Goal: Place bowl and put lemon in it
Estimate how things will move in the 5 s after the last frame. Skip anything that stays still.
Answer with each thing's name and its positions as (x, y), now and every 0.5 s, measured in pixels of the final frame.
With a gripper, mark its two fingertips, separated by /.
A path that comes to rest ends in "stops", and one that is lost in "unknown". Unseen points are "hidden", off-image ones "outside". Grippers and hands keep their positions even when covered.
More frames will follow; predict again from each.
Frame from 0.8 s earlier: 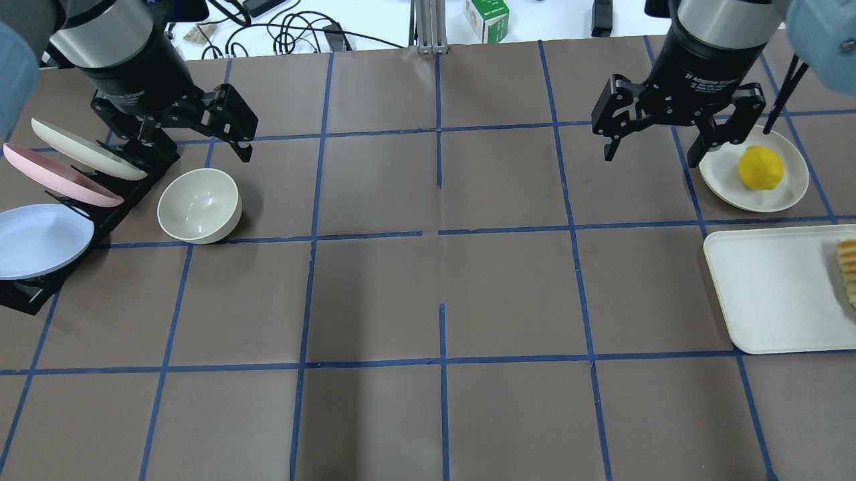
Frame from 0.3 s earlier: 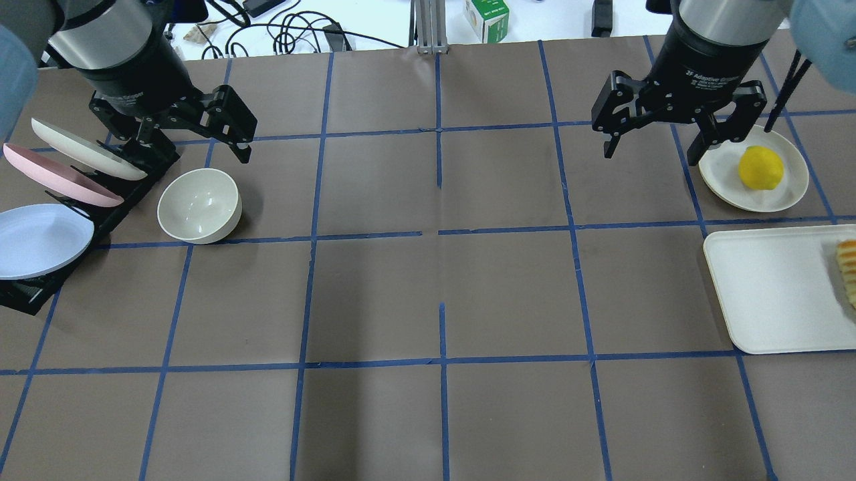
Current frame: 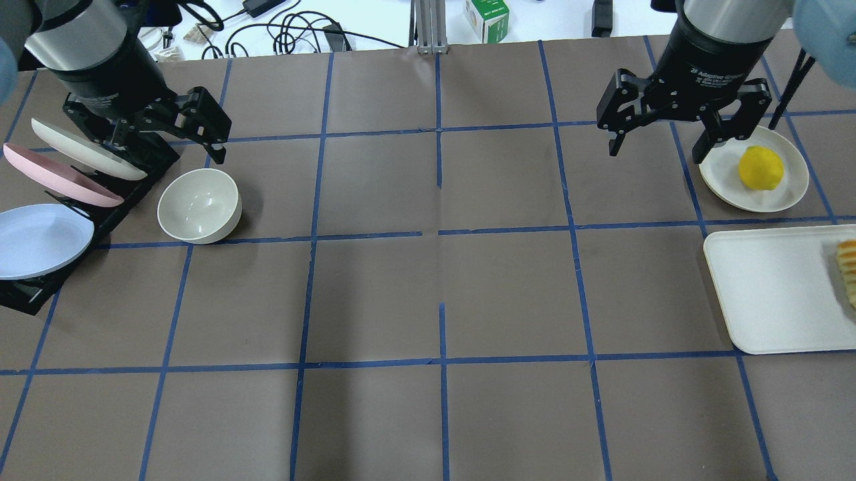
white bowl: (199, 206) (199, 206) (199, 206) (199, 206) (199, 206) (199, 206) (200, 207) (211, 203) (286, 198) (385, 204) (419, 212)
yellow lemon: (761, 168) (761, 168) (761, 168) (761, 168) (761, 168) (761, 168) (762, 168) (769, 164) (775, 151) (745, 136) (693, 127)
robot's left gripper: (152, 158)/(222, 158) (116, 175)/(174, 171) (130, 188)/(180, 186) (140, 205)/(186, 204) (148, 215)/(191, 214) (162, 218)/(186, 217) (176, 216)/(176, 216) (172, 206)/(172, 206) (246, 199)/(246, 199) (361, 215)/(361, 215) (394, 225)/(394, 225)
robot's right gripper: (614, 152)/(691, 159) (633, 140)/(705, 149) (685, 116)/(752, 120) (734, 119)/(793, 114) (752, 146)/(805, 143) (746, 160)/(795, 160) (739, 166)/(787, 169) (751, 166)/(783, 167) (765, 151)/(799, 153) (726, 135)/(764, 138) (676, 126)/(715, 128)

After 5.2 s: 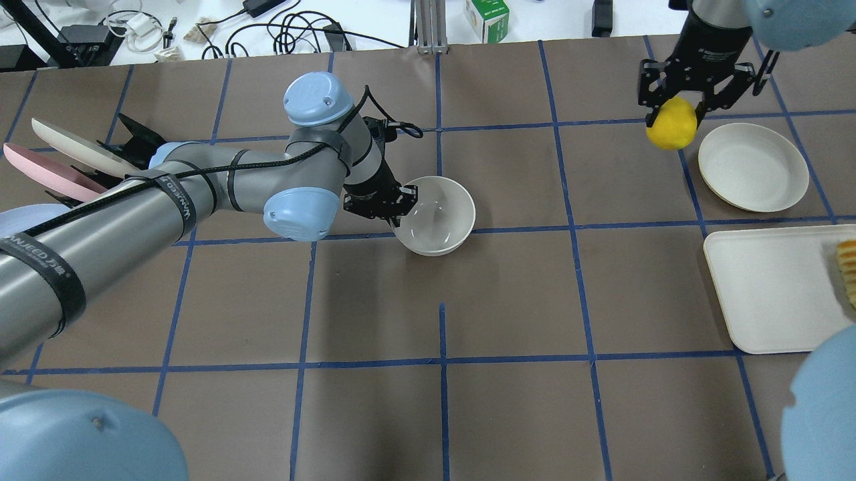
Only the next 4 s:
yellow lemon: (671, 123) (607, 136) (542, 150) (477, 167) (433, 192) (427, 209) (428, 219) stops
robot's left gripper: (396, 222)/(396, 222) (388, 207)/(404, 205) (324, 186)/(372, 184) (227, 167)/(286, 170) (169, 165)/(238, 169) (172, 160)/(240, 164) (177, 156)/(244, 160) stops
robot's right gripper: (649, 125)/(688, 127) (570, 136)/(608, 138) (517, 151)/(554, 154) (460, 168)/(495, 171) (416, 191)/(448, 196) (413, 210)/(443, 214) (416, 219)/(446, 223) (411, 217)/(451, 222) (427, 190)/(477, 198)

